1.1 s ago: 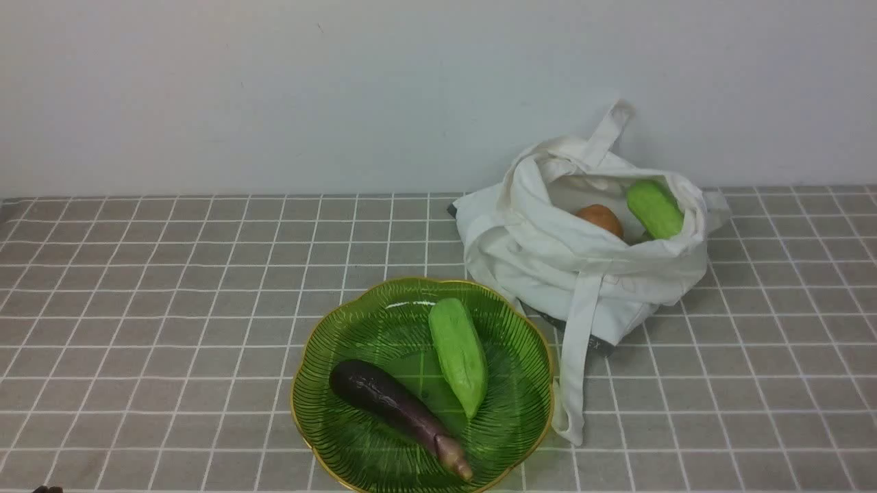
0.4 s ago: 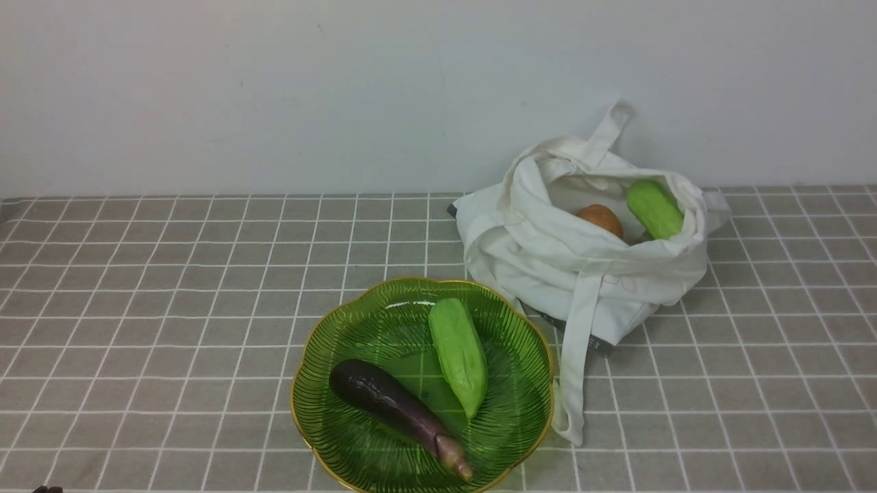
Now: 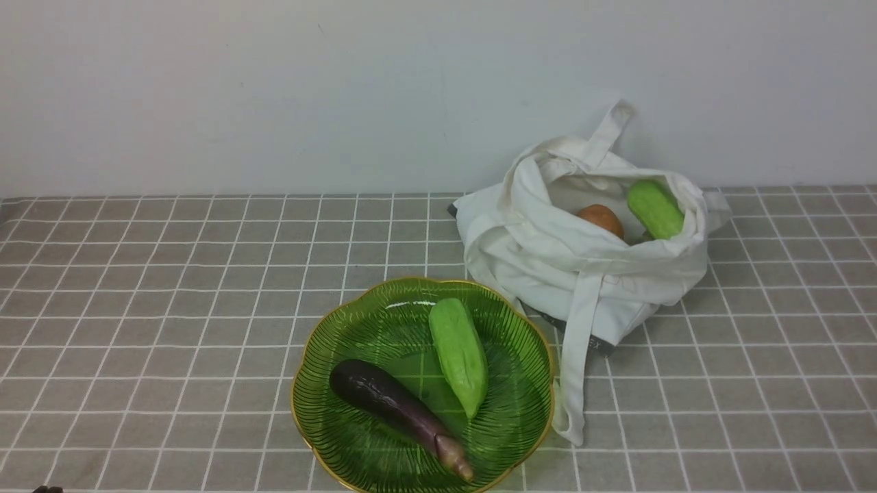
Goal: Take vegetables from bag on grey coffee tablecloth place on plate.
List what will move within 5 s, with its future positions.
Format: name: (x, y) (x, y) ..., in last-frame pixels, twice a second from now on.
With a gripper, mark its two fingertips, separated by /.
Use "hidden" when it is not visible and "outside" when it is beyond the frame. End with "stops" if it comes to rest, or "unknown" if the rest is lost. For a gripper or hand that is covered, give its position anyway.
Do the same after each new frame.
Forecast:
brown potato: (598, 226) (598, 226) (598, 226) (598, 226) (598, 226) (598, 224) (598, 221) (593, 223) (566, 250) (453, 329) (406, 342)
white cloth tote bag: (589, 244) (589, 244) (589, 244) (589, 244) (589, 244) (589, 244) (589, 244) (588, 232) (587, 213) stops
green gourd: (658, 214) (658, 214) (658, 214) (658, 214) (658, 214) (659, 214) (660, 215) (637, 210) (600, 210) hidden hidden
robot's right gripper: outside outside outside (796, 220)/(796, 220) (632, 191)/(633, 191) (586, 215)/(609, 214) (565, 230)/(611, 228) (583, 122)/(634, 118) (580, 175)/(635, 173) (398, 327)/(445, 296) (383, 304)/(441, 266)

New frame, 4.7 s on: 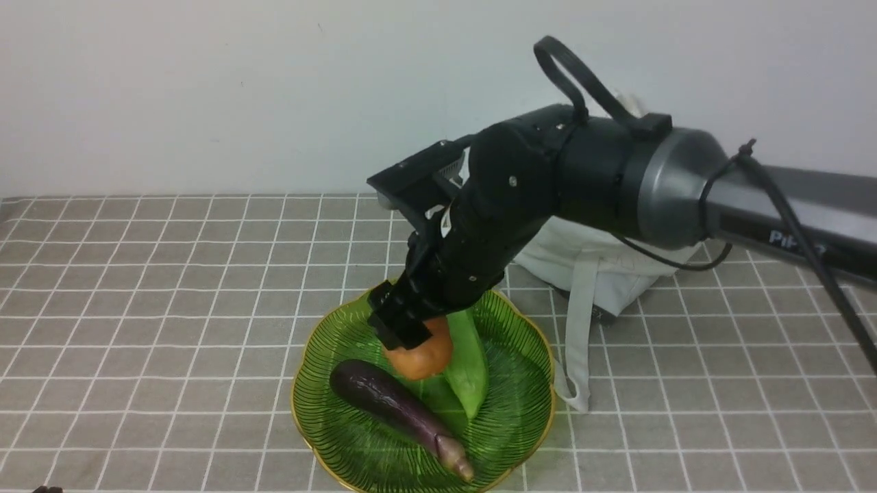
brown potato: (418, 344) (396, 340) (386, 345) stops
robot's right gripper: (387, 333)/(437, 297) (441, 246)/(481, 215) outside outside outside outside outside outside stops

